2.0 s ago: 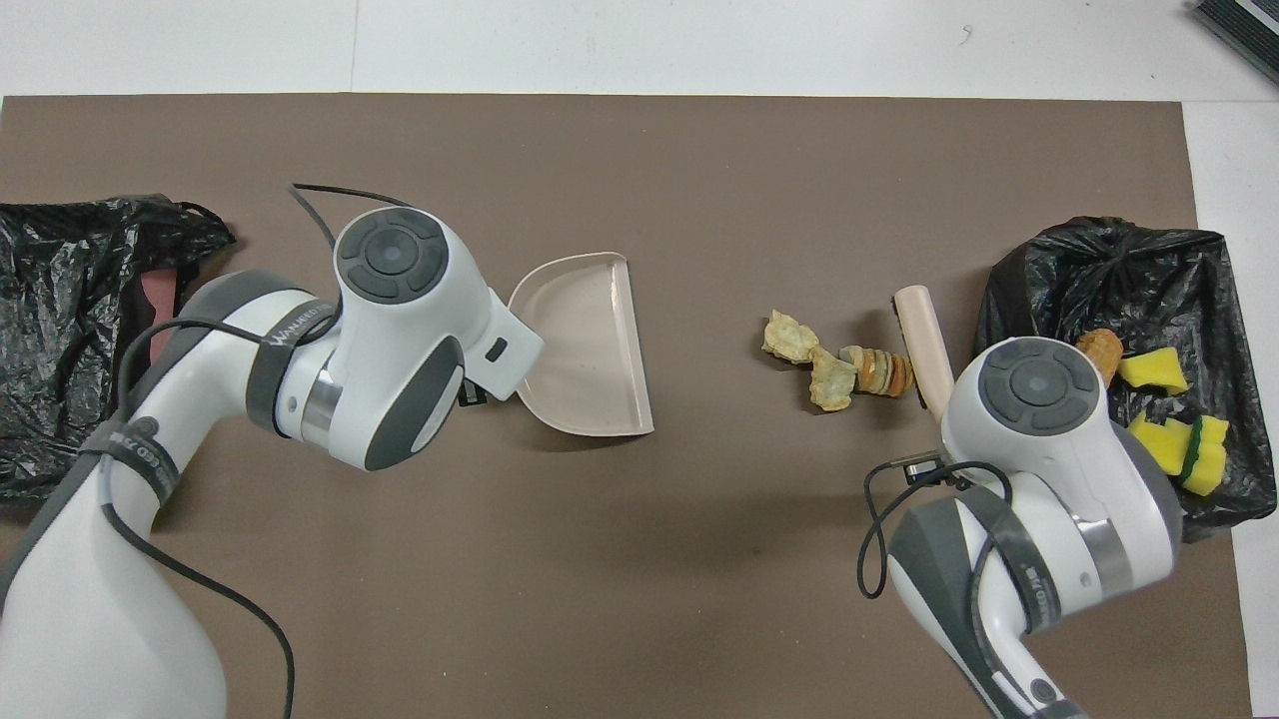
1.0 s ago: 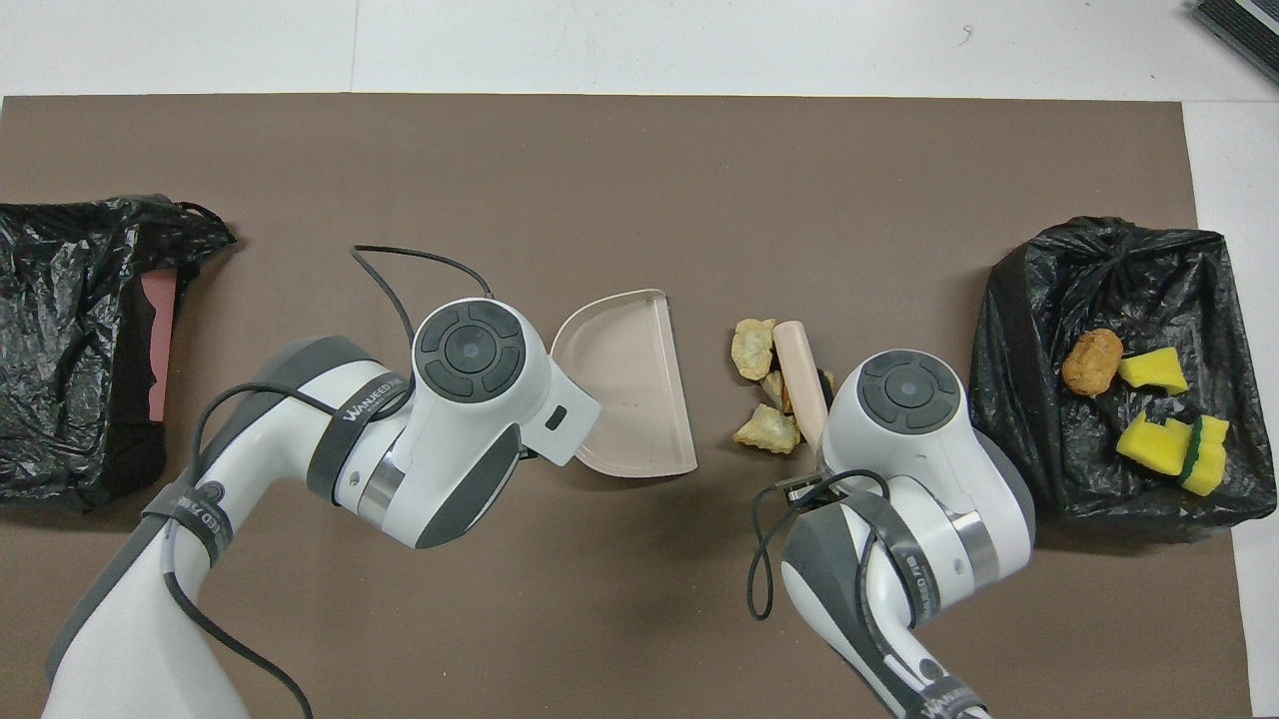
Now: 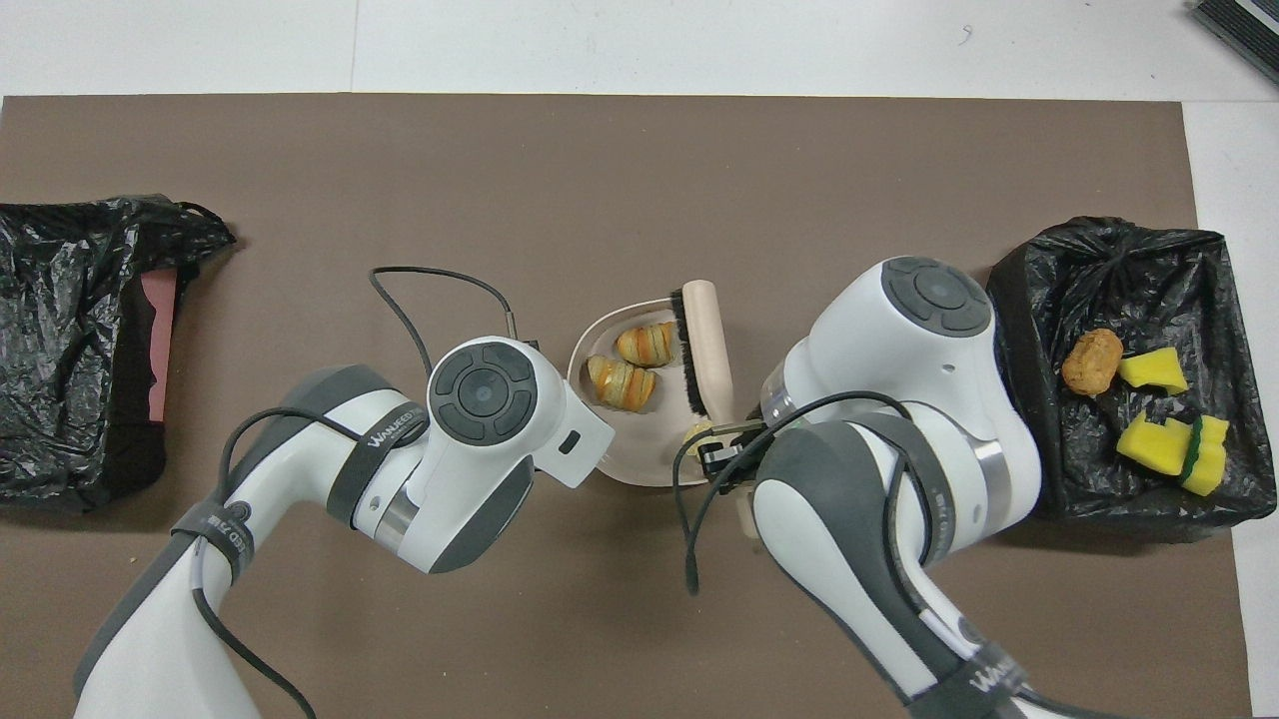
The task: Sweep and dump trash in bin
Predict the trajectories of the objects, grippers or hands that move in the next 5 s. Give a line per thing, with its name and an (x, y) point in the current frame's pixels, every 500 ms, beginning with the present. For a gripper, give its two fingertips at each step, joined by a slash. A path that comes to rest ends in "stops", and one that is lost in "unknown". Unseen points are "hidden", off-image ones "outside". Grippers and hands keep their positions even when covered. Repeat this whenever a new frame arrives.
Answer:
beige dustpan: (594, 395) (586, 404) (589, 411) (575, 400) (507, 352) (377, 305) (221, 285) (95, 293) (26, 308) (8, 320) hidden
beige hand brush: (719, 413) (795, 475) (763, 495) (705, 481) (691, 521) (662, 572) (650, 587) stops
orange-striped bread roll: (646, 344) (636, 352) (642, 360) (625, 351) (557, 303) (441, 254) (303, 233) (166, 239) (31, 254) (4, 262) (8, 271)
orange-striped bread roll: (620, 382) (608, 388) (614, 396) (595, 387) (525, 342) (406, 295) (261, 273) (124, 282) (8, 302) hidden (12, 336)
pale yellow bread piece: (703, 441) (711, 452) (703, 456) (616, 456) (549, 408) (429, 366) (281, 351) (144, 363) (26, 377) hidden (20, 407)
robot's left gripper: (544, 418)/(540, 393) (527, 417)/(526, 393) (534, 428)/(533, 404) (521, 423)/(520, 398) (429, 367)/(427, 343) (311, 311)/(309, 286) (145, 298)/(146, 271) outside outside outside outside
robot's right gripper: (733, 480)/(713, 484) (823, 540)/(801, 543) (747, 554)/(727, 556) (714, 546)/(693, 548) (725, 589)/(701, 589) (660, 654)/(638, 655) (665, 654)/(641, 655) (682, 602)/(605, 600) (748, 479)/(664, 469) (858, 374)/(766, 366) (1042, 313)/(943, 303)

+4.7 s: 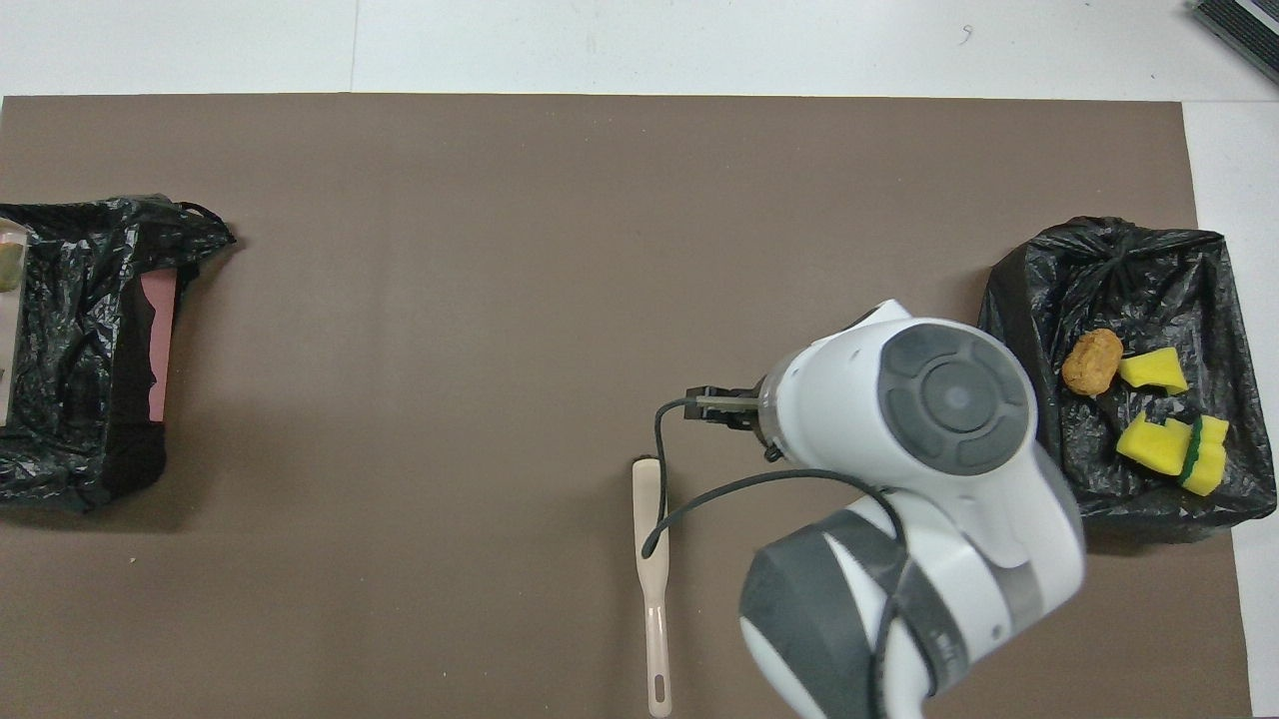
beige dustpan: (6, 320) hidden (50, 260) (130, 232) (258, 255) (450, 284) (568, 302) (630, 318) (653, 323) stops
robot's left gripper: outside outside outside (35, 303)/(12, 276) (244, 333)/(215, 317) (431, 362)/(401, 354) (566, 352)/(539, 349) (633, 365)/(608, 364) (671, 352)/(633, 352) (588, 263)/(509, 276) (427, 208)/(345, 220)
robot's right gripper: (931, 340)/(836, 331) (1129, 307)/(1025, 300) outside/(1164, 322) outside/(1167, 338) (1273, 366)/(1159, 357) outside/(1164, 367) outside/(1165, 367) outside/(1173, 367) (1271, 374)/(1156, 367) (1277, 375)/(1164, 367) outside/(1171, 367)

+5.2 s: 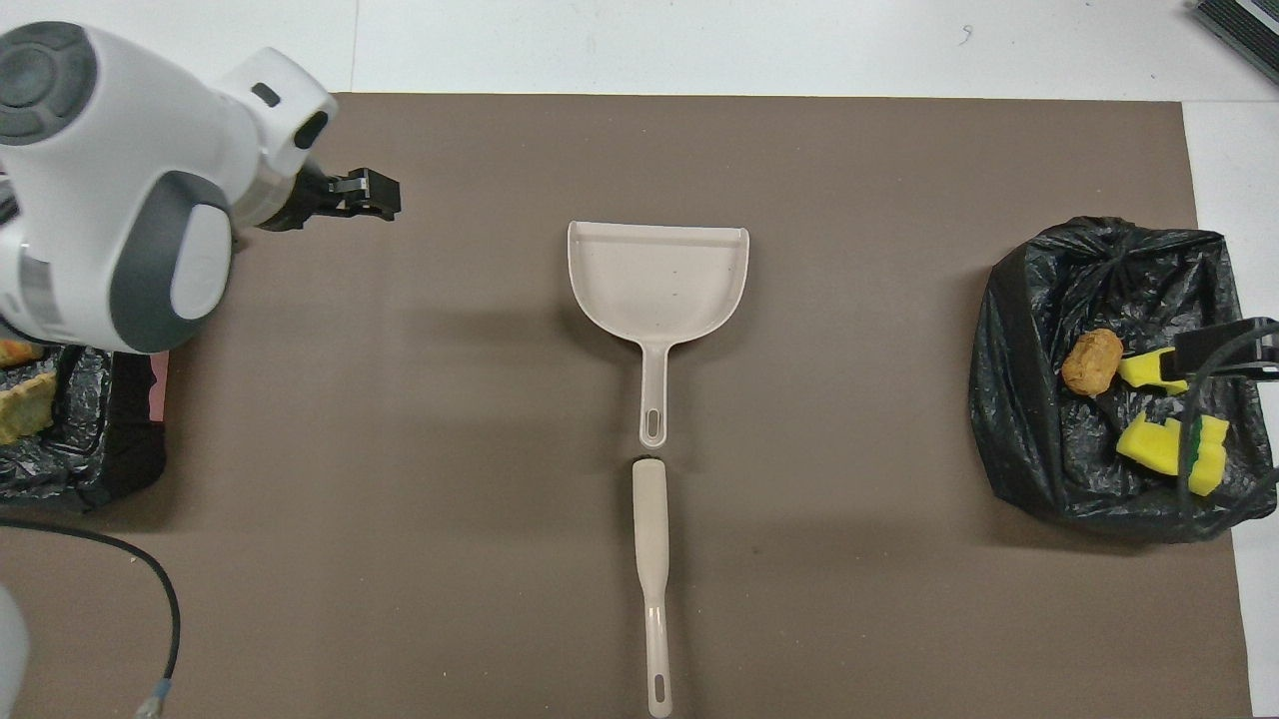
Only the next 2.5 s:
robot's left gripper: (365, 210)/(281, 216) (261, 248)/(169, 246) (184, 323)/(75, 317) (161, 351)/(48, 342) (167, 346)/(54, 337) (178, 337)/(67, 327)

